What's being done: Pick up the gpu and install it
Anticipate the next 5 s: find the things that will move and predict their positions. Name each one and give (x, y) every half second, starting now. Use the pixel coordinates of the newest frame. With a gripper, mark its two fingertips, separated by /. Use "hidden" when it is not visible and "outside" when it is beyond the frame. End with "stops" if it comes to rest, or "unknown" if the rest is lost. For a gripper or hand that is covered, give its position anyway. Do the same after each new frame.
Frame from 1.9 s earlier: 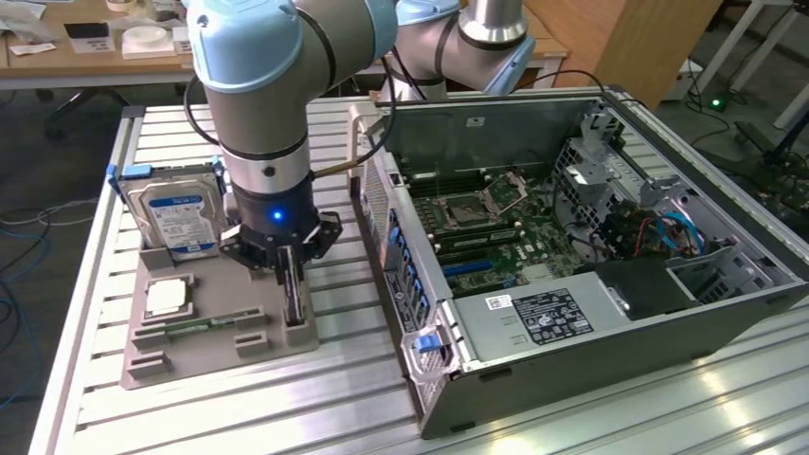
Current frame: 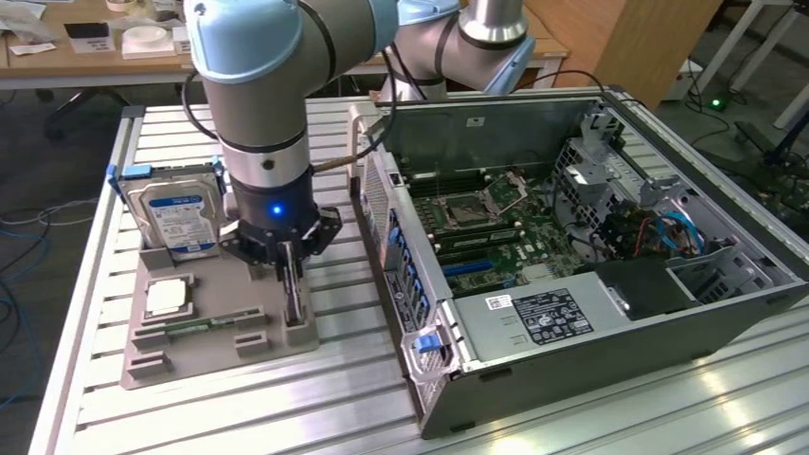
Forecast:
graphics card: (289, 270) (288, 262) (286, 253) (284, 245) (283, 236) (281, 225) (279, 211) (277, 197) (275, 183) (273, 169) (271, 159)
gripper: (297, 275)/(282, 278) (296, 268)/(281, 270) (295, 259)/(279, 261) (294, 249)/(278, 252) (292, 238)/(276, 240) (291, 226)/(273, 228) (289, 213)/(271, 215) (287, 200)/(269, 202) (286, 187)/(267, 189) (284, 174)/(265, 176) (283, 161)/(263, 163)

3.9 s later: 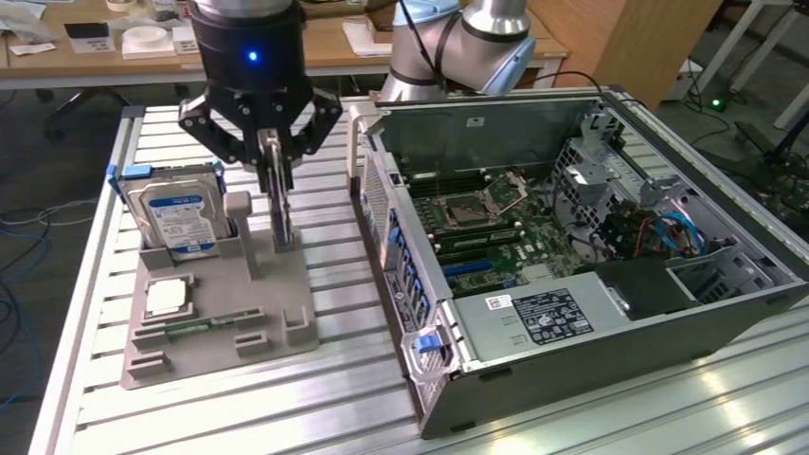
graphics card: (276, 186) (273, 172) (271, 160) (270, 153) (269, 145) (268, 138) (268, 134) (268, 132) (272, 130) (280, 127) (287, 125)
gripper: (286, 189)/(267, 191) (285, 176)/(265, 178) (283, 163)/(263, 165) (281, 150)/(261, 152) (280, 143)/(259, 144) (280, 142)/(259, 144) (281, 143)/(260, 144) (281, 143)/(260, 145) (280, 136)/(258, 138) (281, 132)/(259, 134) (291, 131)/(269, 133)

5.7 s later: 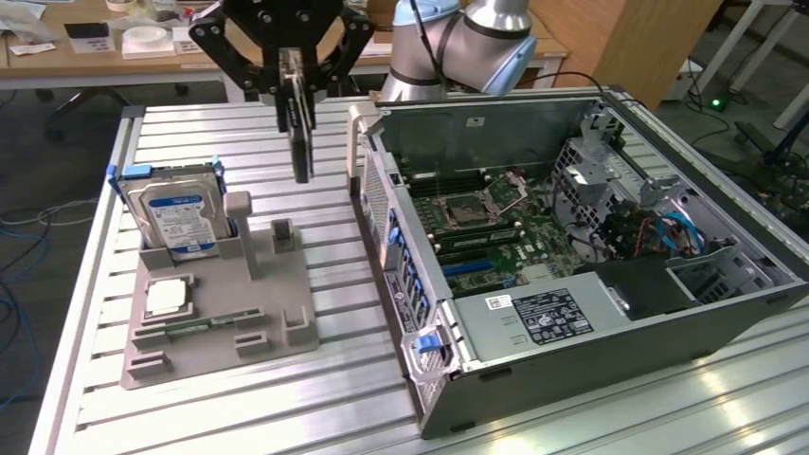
graphics card: (297, 121) (312, 120) (327, 118) (343, 117) (360, 116) (376, 116) (392, 115) (407, 114) (422, 113) (437, 112) (452, 111)
gripper: (306, 130)/(285, 132) (317, 129)/(297, 131) (332, 128)/(312, 130) (346, 127)/(326, 129) (363, 126)/(343, 127) (377, 124)/(358, 126) (390, 124)/(371, 125) (416, 122)/(398, 123) (427, 121)/(409, 122) (437, 120)/(419, 121) (447, 119)/(429, 121)

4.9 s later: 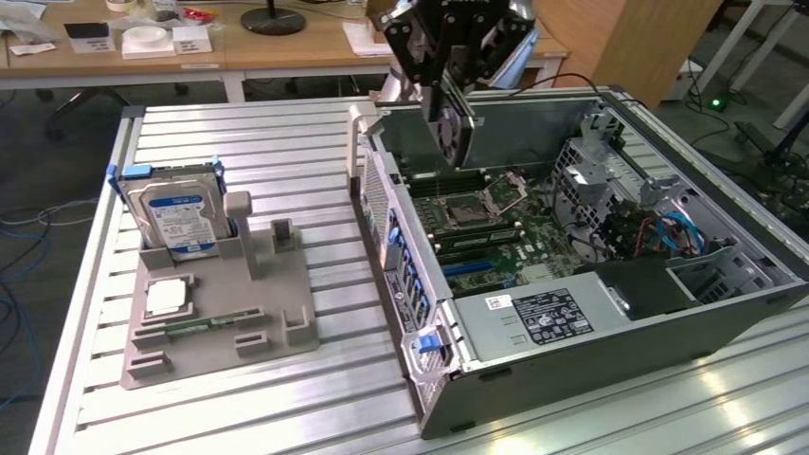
graphics card: (449, 111) (463, 110) (477, 109) (490, 109) (504, 107) (517, 106) (528, 106) (539, 105) (549, 104) (559, 103) (563, 102)
gripper: (445, 119)/(427, 121) (456, 119)/(439, 120) (468, 118)/(452, 119) (480, 117)/(464, 118) (494, 116)/(477, 117) (506, 115)/(490, 116) (518, 114)/(502, 115) (530, 113)/(515, 114) (543, 112)/(528, 114) (555, 111)/(541, 113) (566, 111)/(551, 112)

